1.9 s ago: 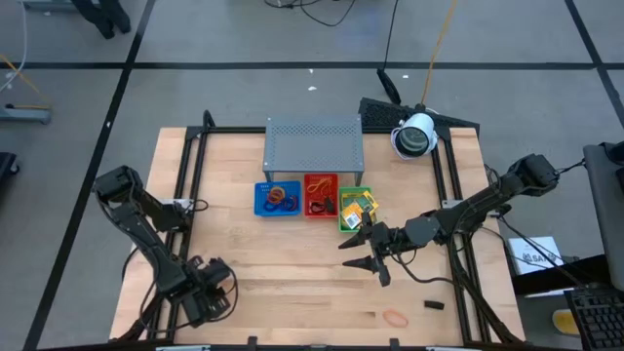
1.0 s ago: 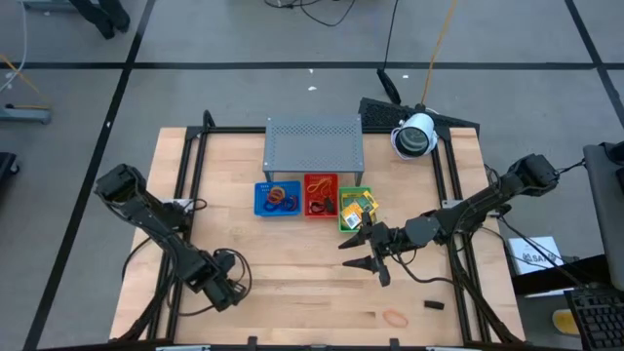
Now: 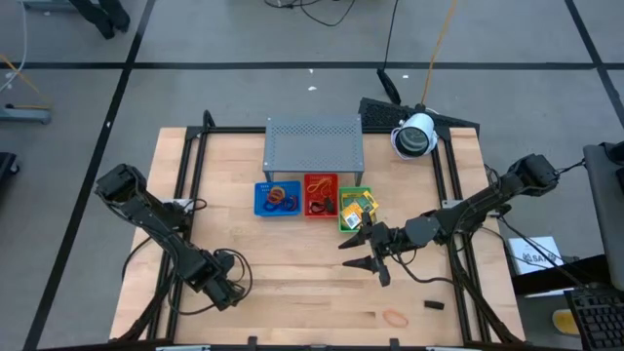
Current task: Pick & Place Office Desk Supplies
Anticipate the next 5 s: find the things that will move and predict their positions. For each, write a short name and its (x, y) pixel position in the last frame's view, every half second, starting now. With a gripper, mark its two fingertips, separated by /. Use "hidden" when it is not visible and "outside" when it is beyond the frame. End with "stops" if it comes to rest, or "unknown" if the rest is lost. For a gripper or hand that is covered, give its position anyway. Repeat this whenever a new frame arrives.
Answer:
robot's left gripper: (213, 286)/(223, 291) (217, 286)/(226, 291) (216, 291)/(226, 297) (223, 301)/(223, 301) (272, 263)/(272, 263) (306, 200)/(306, 200) (314, 194)/(317, 202) (325, 253)/(323, 267) (317, 301)/(312, 315) (320, 294)/(316, 308) (320, 293)/(317, 308)
robot's right gripper: (342, 263)/(339, 248) (342, 263)/(339, 248) (342, 263)/(339, 248) (342, 263)/(339, 248) (342, 263)/(339, 248) (342, 263)/(339, 248) (342, 263)/(339, 249) (362, 295)/(356, 281) (378, 326)/(375, 313) (386, 335)/(384, 321) (391, 329)/(385, 315)

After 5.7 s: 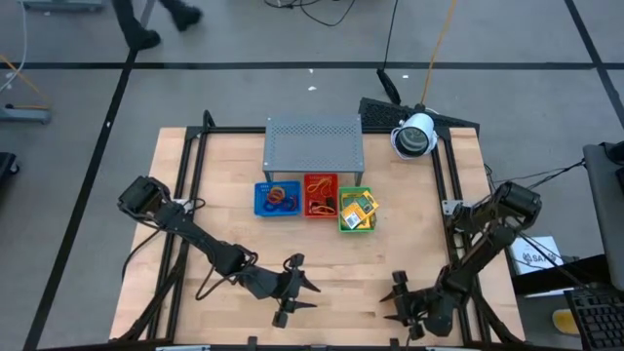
orange rubber band: hidden (393, 302) (391, 300) (382, 288) (367, 258) (337, 211) (323, 200) (320, 204) stops
robot's left gripper: (320, 293)/(317, 307) (319, 292)/(316, 307) (319, 292)/(316, 306) (319, 292)/(316, 306) (320, 289)/(317, 303) (320, 289)/(317, 303) (323, 281)/(321, 295) (323, 281)/(321, 295) (322, 283)/(320, 297) (326, 287)/(324, 301) (330, 282)/(329, 296)
robot's right gripper: (384, 316)/(381, 302) (387, 305)/(385, 292) (388, 305)/(387, 292) (388, 299)/(388, 298) (364, 254)/(364, 254) (337, 204)/(337, 204) (321, 191)/(321, 191) (319, 193)/(321, 182) (332, 245)/(326, 233) (378, 309)/(369, 294) (419, 313)/(420, 302)

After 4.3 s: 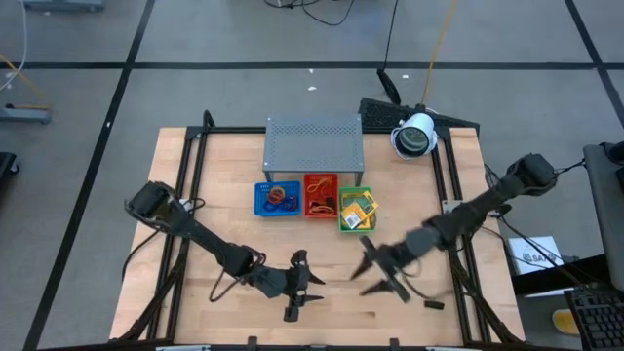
robot's left gripper: (324, 285)/(323, 299) (328, 284)/(326, 297) (333, 278)/(332, 291) (333, 277)/(332, 290) (333, 277)/(332, 290) (333, 277)/(332, 290) (333, 277)/(332, 290) (332, 280)/(331, 293) (330, 285)/(329, 298) (327, 289)/(326, 302) (337, 277)/(336, 291)
robot's right gripper: (357, 292)/(349, 278) (406, 313)/(403, 300) (425, 308)/(430, 299) (431, 312)/(438, 303) (435, 309)/(440, 299) (435, 306)/(439, 295) (436, 307)/(439, 296) (436, 305)/(438, 299) (431, 308)/(431, 308) (422, 309)/(423, 309) (419, 308)/(421, 301)

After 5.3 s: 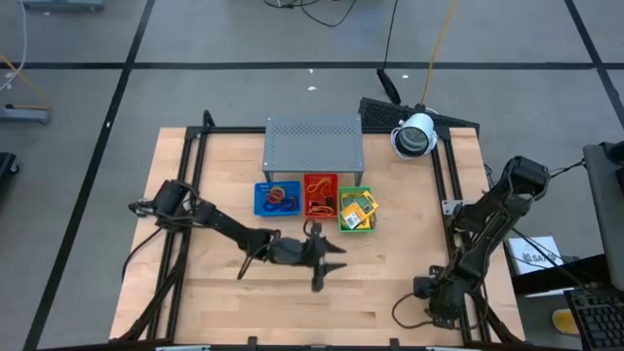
small black rectangular block: hidden hidden (407, 287) (359, 250) (356, 266) (348, 253) (345, 247) (344, 243) (342, 241) (338, 239) (337, 240)
robot's left gripper: (345, 254)/(346, 267) (345, 253)/(346, 265) (343, 263)/(344, 275) (323, 241)/(324, 255) (309, 231)/(312, 246) (335, 235)/(337, 249) (337, 237)/(338, 250) (338, 231)/(340, 245) stops
robot's right gripper: (433, 314)/(433, 305) (431, 309)/(431, 304) (410, 285)/(410, 285) (360, 245)/(360, 245) (346, 253)/(346, 253) (346, 250)/(346, 250) (344, 242)/(344, 242) (344, 241)/(344, 241) (343, 238)/(343, 238) (336, 235)/(336, 235) (335, 235)/(335, 235)

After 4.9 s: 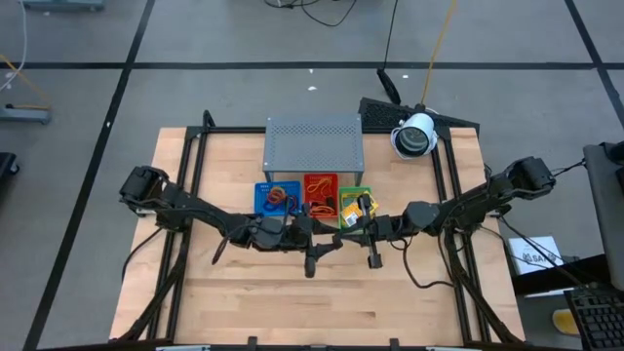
small black rectangular block: (337, 241) (335, 238) (320, 232) (323, 197) (330, 201) (331, 203) (331, 203) (331, 203) hidden hidden hidden
robot's left gripper: (341, 231)/(343, 244) (341, 237)/(341, 237) (325, 225)/(325, 225) (322, 191)/(322, 192) (323, 189)/(326, 195) (321, 187)/(327, 200) (319, 203)/(323, 217) (309, 204)/(312, 218) (313, 206)/(316, 219) (317, 209)/(320, 221) (317, 210)/(319, 223)
robot's right gripper: (335, 235)/(335, 235) (336, 236)/(335, 234) (340, 232)/(339, 222) (345, 229)/(345, 219) (345, 229)/(344, 220) (345, 229)/(344, 221) (345, 229)/(344, 222) (345, 229)/(345, 221) (347, 222)/(347, 215) stops

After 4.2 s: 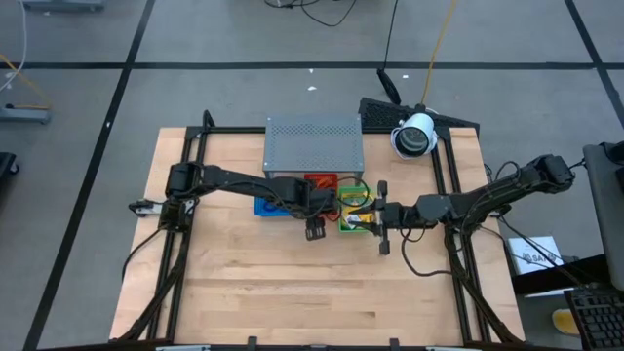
red plastic basket: (321, 196) (319, 196) (318, 197) (315, 195) (306, 185) (305, 177) (308, 167) (313, 151) stops
robot's left gripper: (318, 206)/(320, 220) (318, 208)/(321, 221) (317, 212)/(319, 222) (310, 220)/(310, 220) (306, 209)/(306, 209) (306, 209)/(306, 209) (305, 191)/(305, 191) (312, 173)/(312, 173) (316, 169)/(316, 172) (319, 163)/(320, 173) (297, 167)/(299, 183)
robot's right gripper: (349, 221)/(349, 214) (349, 221)/(349, 214) (349, 221)/(349, 214) (349, 221)/(349, 214) (349, 221)/(349, 214) (349, 222)/(349, 214) (349, 221)/(349, 214) (348, 214)/(348, 207) (346, 204)/(347, 197) (346, 202)/(347, 196) (360, 206)/(360, 199)

